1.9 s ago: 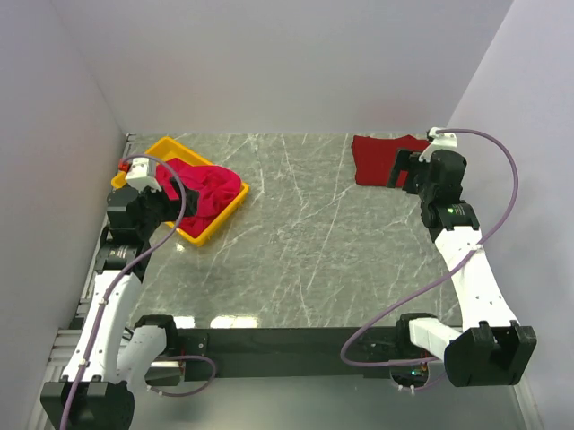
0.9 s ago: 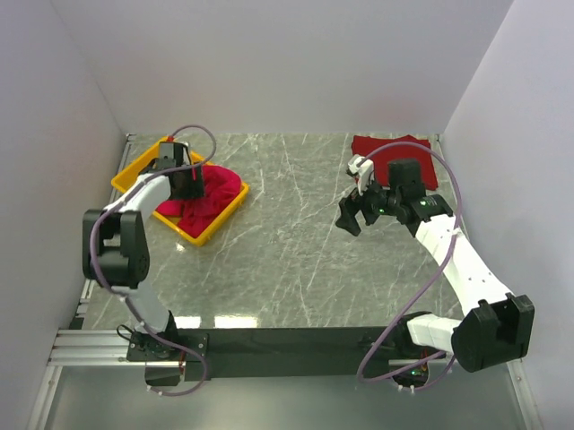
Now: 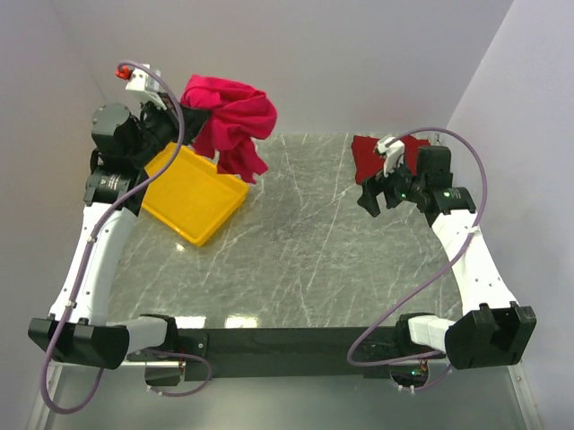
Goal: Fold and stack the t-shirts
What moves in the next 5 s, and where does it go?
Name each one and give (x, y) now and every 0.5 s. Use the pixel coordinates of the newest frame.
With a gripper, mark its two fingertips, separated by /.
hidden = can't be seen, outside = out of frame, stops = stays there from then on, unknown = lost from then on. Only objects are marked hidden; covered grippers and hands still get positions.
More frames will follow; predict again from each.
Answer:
bright pink-red t-shirt: (230, 122) (287, 174) (302, 240) stops
yellow plastic tray: (180, 190) (180, 190) (180, 190) (180, 190) (179, 189) (171, 186) (163, 183) (151, 169) (143, 168) stops
robot's left gripper: (208, 111)/(208, 111) (275, 155)/(275, 155) (271, 192)/(292, 197) (208, 204)/(231, 193) (216, 186)/(232, 169) (216, 183)/(217, 182) (196, 210)/(198, 210) (182, 193)/(184, 194) (177, 188)/(179, 188) (161, 185)/(186, 185) (155, 170)/(183, 163)
robot's right gripper: (359, 201)/(381, 183) (377, 192)/(403, 177) (375, 201)/(400, 186) (357, 223)/(377, 207) (349, 227)/(368, 209) (349, 231)/(368, 214) (349, 230)/(369, 214) (350, 230)/(369, 213) (350, 227)/(369, 210) (351, 225)/(369, 207) (341, 242)/(352, 220)

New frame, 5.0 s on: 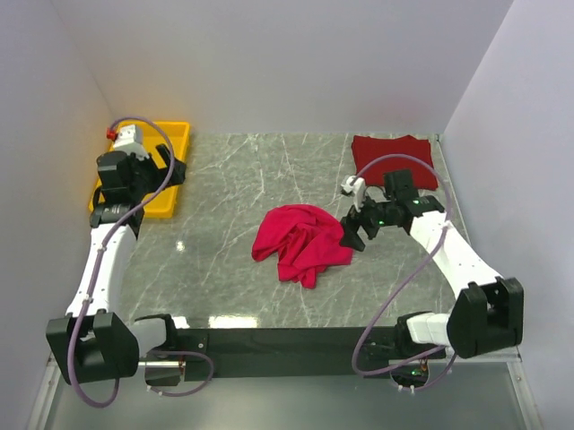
bright pink-red t-shirt: (302, 241) (302, 241) (302, 241) (311, 230) (323, 217) (325, 227) (323, 234) (321, 232) (291, 234) (277, 254) (277, 254)
robot's left gripper: (157, 172)/(185, 165) (214, 206)/(235, 205) (225, 208)/(246, 209) (236, 204)/(256, 209) (272, 184)/(289, 200) (296, 195)/(310, 217) (293, 203)/(303, 221) (290, 207)/(290, 207) (257, 188)/(257, 188) (250, 197)/(250, 197) (222, 160)/(246, 159)
robot's right gripper: (339, 243)/(350, 222) (336, 239)/(353, 228) (342, 233)/(342, 232) (344, 188)/(344, 188) (342, 167)/(342, 167) (335, 178)/(335, 178) (338, 188)/(338, 188) (354, 187)/(354, 187) (365, 175)/(365, 175) (323, 193)/(323, 193) (327, 176)/(344, 166)

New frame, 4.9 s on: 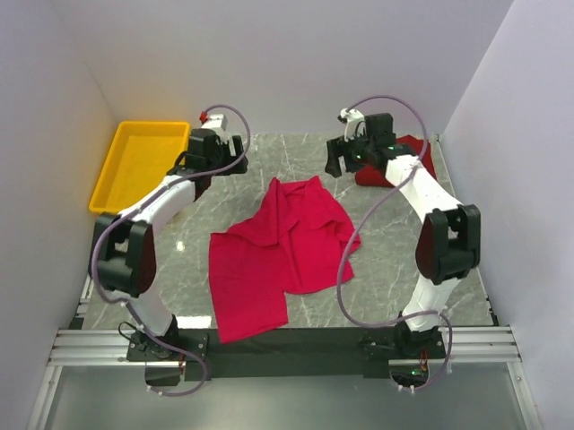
robot's left gripper: (224, 162)/(247, 161) (224, 218)/(246, 217) (215, 223)/(237, 218) (218, 227)/(238, 222) (225, 229)/(245, 225) (226, 229)/(245, 225) (220, 232)/(240, 228) (220, 233)/(240, 229) (223, 237)/(242, 233) (230, 234)/(248, 232) (247, 237)/(265, 239)
robot's right gripper: (325, 171)/(344, 162) (322, 230)/(331, 213) (309, 235)/(314, 219) (311, 224)/(311, 223) (325, 199)/(325, 199) (301, 224)/(305, 215) (304, 230)/(308, 222) (308, 220)/(308, 220) (340, 189)/(340, 189) (356, 172)/(369, 167) (333, 195)/(344, 188)

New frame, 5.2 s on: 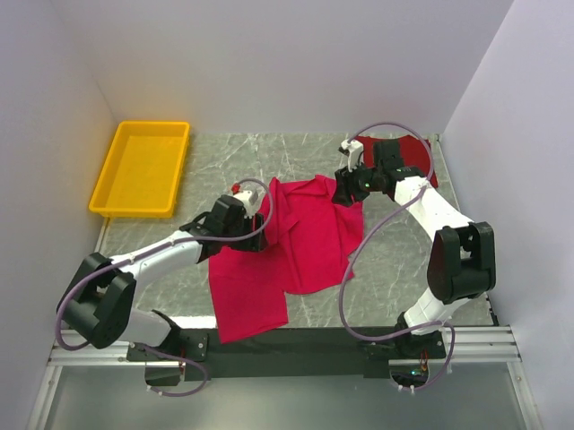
robot's left gripper: (249, 241)/(267, 244) (255, 238)/(269, 246) (262, 239)/(267, 243) (241, 201)/(241, 201) (209, 193)/(225, 187) (243, 228)/(257, 228) (249, 247)/(260, 242) (256, 246)/(261, 243) (257, 244)/(257, 244) (243, 179)/(243, 179) (209, 134)/(219, 125)

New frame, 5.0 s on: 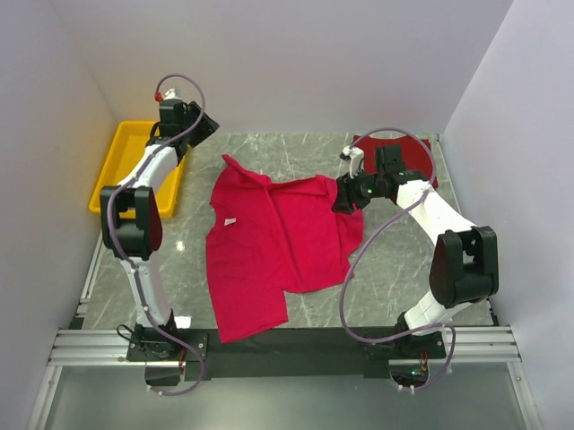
robot's left gripper: (206, 134)/(218, 125) (215, 190)/(228, 188) (214, 186)/(227, 186) (222, 189)/(222, 189) (213, 204)/(214, 204) (215, 233)/(224, 229) (210, 273)/(221, 262) (213, 275)/(222, 264) (216, 269)/(216, 269) stops
robot's right gripper: (332, 209)/(341, 202) (333, 208)/(342, 201) (333, 209)/(343, 201) (336, 209)/(345, 202) (338, 204)/(349, 197) (347, 231)/(360, 224) (349, 276)/(358, 264) (345, 275)/(349, 270) (358, 249)/(358, 249) (297, 273)/(297, 268) (342, 274)/(343, 259)

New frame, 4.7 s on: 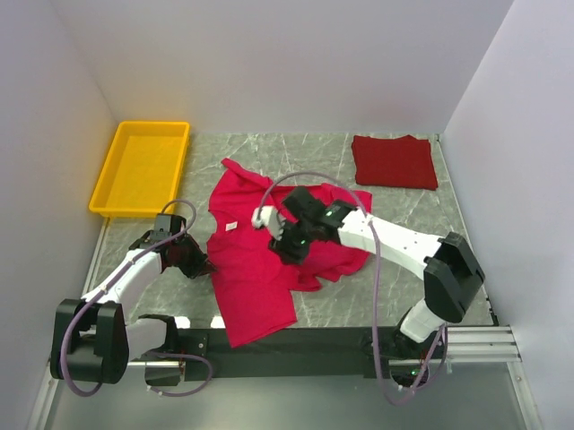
bright pink-red t-shirt: (277, 246) (277, 246) (277, 246) (278, 246) (286, 252) (288, 253) (289, 253) (291, 252) (286, 249) stops
robot's right gripper: (285, 262)/(287, 251) (348, 289)/(347, 273) (346, 275)/(345, 263) (347, 268)/(347, 268) (392, 290)/(392, 290) (394, 263)/(398, 246) (386, 302)/(383, 286) (378, 275)/(378, 275) (364, 229)/(372, 216) (367, 260)/(371, 245) (359, 250)/(361, 248)

